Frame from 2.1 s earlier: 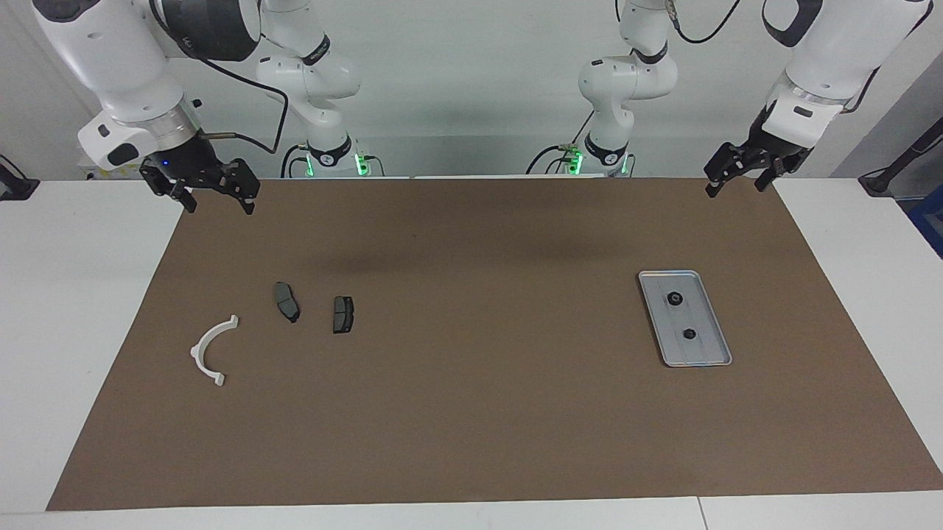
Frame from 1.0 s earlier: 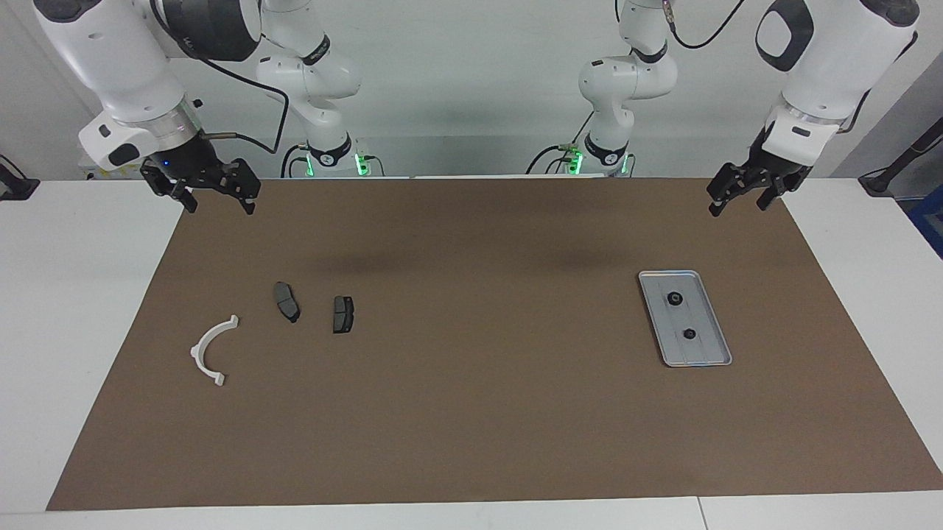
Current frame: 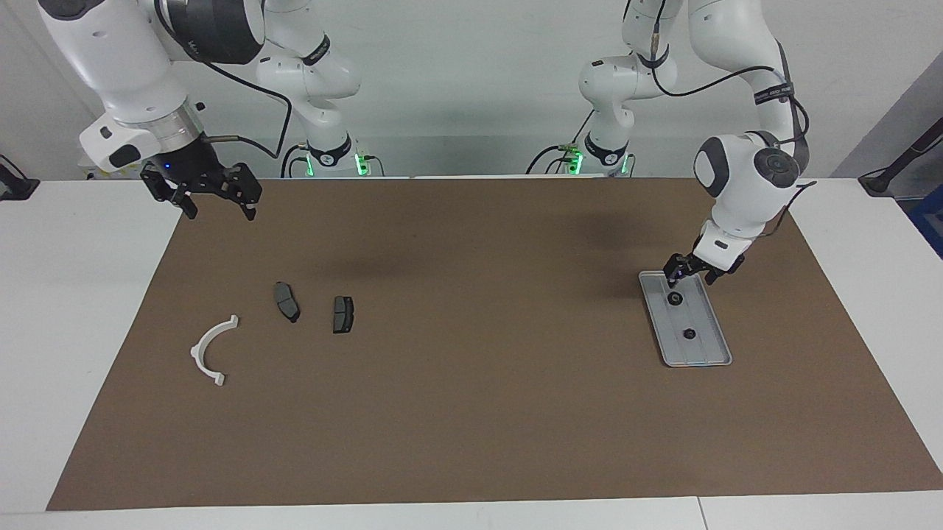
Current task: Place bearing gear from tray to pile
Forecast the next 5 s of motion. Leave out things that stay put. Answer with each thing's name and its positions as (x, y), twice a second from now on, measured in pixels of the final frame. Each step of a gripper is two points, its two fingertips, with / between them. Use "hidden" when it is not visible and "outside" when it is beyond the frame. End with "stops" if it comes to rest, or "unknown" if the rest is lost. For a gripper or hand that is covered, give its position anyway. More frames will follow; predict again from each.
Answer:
larger black bearing gear: (675, 297) (675, 297) (675, 297) (675, 297) (675, 297) (659, 299) (575, 301) (498, 306) (487, 306) stops
robot's left gripper: (673, 286)/(708, 282) (667, 299)/(699, 296) (666, 302)/(692, 299) (666, 303)/(689, 300) (670, 303)/(683, 301) (657, 304)/(670, 302) (554, 299)/(566, 294) (492, 312)/(504, 305) (488, 315)/(501, 308) (479, 313)/(491, 307) (477, 316)/(496, 305)
robot's right gripper: (195, 214)/(249, 216) (197, 217)/(251, 218) (197, 217)/(251, 218) (199, 216)/(252, 218) (200, 216)/(253, 218) (203, 220)/(256, 221) (219, 234)/(271, 235) (250, 245)/(300, 248) (252, 251)/(301, 254) (261, 255)/(310, 260) (269, 262)/(318, 268)

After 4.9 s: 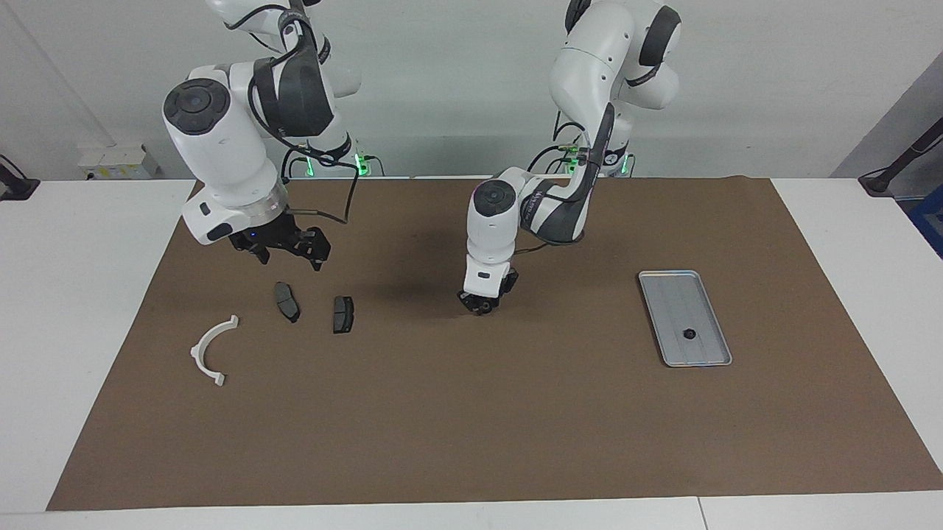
robot's left gripper: (478, 314)/(493, 306) (504, 321)/(536, 302) (610, 311)/(648, 297) (675, 317)/(709, 312) (684, 326)/(709, 322) (691, 334)/(715, 330) (687, 338)/(707, 335) (685, 339)/(704, 335) (684, 339)/(700, 336) (685, 338)/(694, 337) (686, 331)/(695, 329)
robot's right gripper: (268, 260)/(316, 267) (302, 268)/(348, 278) (378, 277)/(421, 290) (436, 286)/(475, 302) (458, 299)/(495, 315) (466, 306)/(502, 322) (469, 306)/(505, 321) (474, 303)/(509, 318) (471, 308)/(504, 321) (476, 305)/(507, 315) (477, 309)/(499, 315)

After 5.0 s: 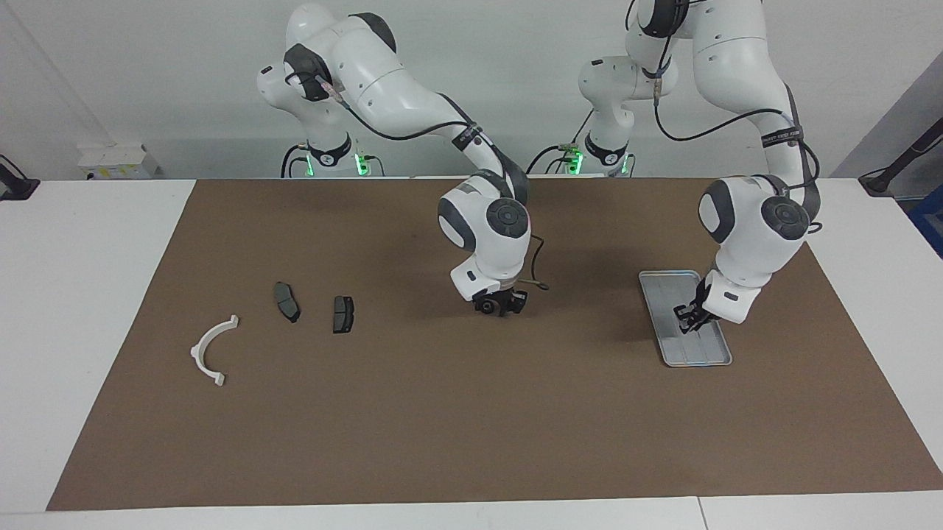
larger black bearing gear: (488, 306) (485, 310) (444, 327) (381, 351) (342, 364) (321, 375) (311, 381) stops
smaller black bearing gear: (687, 327) (671, 319) (630, 315) (554, 309) (494, 307) stops
robot's left gripper: (686, 331)/(695, 329) (671, 323)/(680, 320) (640, 320)/(648, 317) (537, 306)/(545, 302) (492, 314)/(500, 309) (489, 312)/(497, 307) (490, 314)/(498, 310) (490, 317)/(498, 312) (486, 319)/(509, 306) (581, 289)/(612, 268) (690, 214)/(727, 198)
robot's right gripper: (477, 309)/(499, 315) (477, 312)/(491, 315) (429, 330)/(445, 332) (365, 354)/(381, 354) (326, 365)/(343, 364) (301, 379)/(319, 377) (303, 386)/(320, 384) (301, 387)/(321, 385) (296, 370)/(342, 366) (357, 346)/(400, 351) (415, 323)/(455, 333)

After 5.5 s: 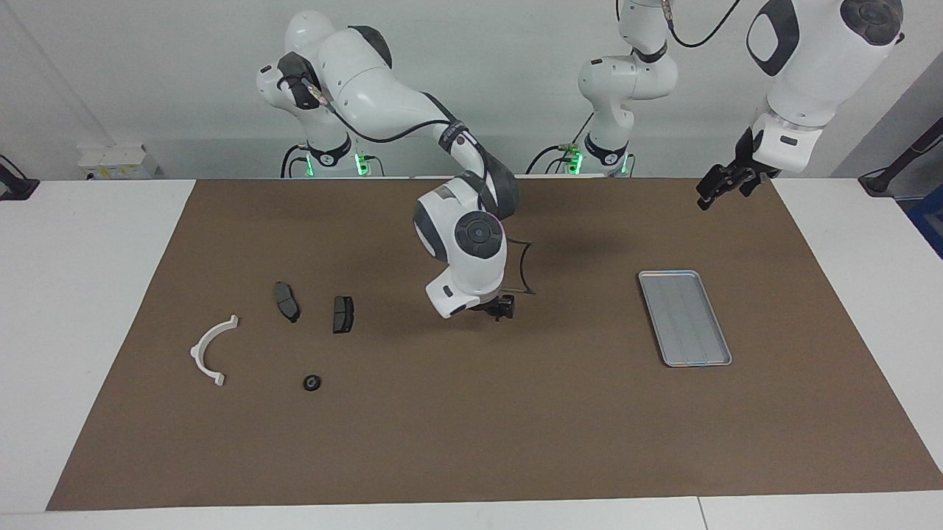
robot's right gripper: (456, 309)/(495, 318) (472, 312)/(512, 320) (472, 315)/(510, 324) (477, 314)/(511, 322) (482, 312)/(514, 319) (489, 314)/(509, 318) (493, 316)/(505, 317) (482, 322)/(495, 324) (387, 355)/(402, 355) (265, 385)/(281, 382) (247, 398)/(262, 395)

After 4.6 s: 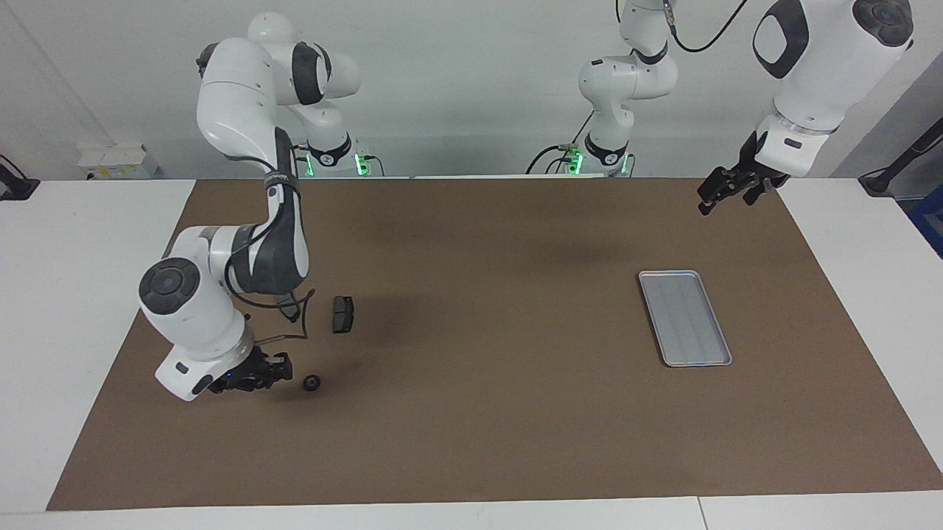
robot's right gripper: (253, 389)/(270, 386) (249, 400)/(264, 397) (252, 407)/(267, 404) (247, 408)/(271, 403) (234, 400)/(281, 391) (192, 322)/(249, 313) (176, 197)/(235, 188) (192, 191)/(247, 183) (200, 202)/(254, 198) stops

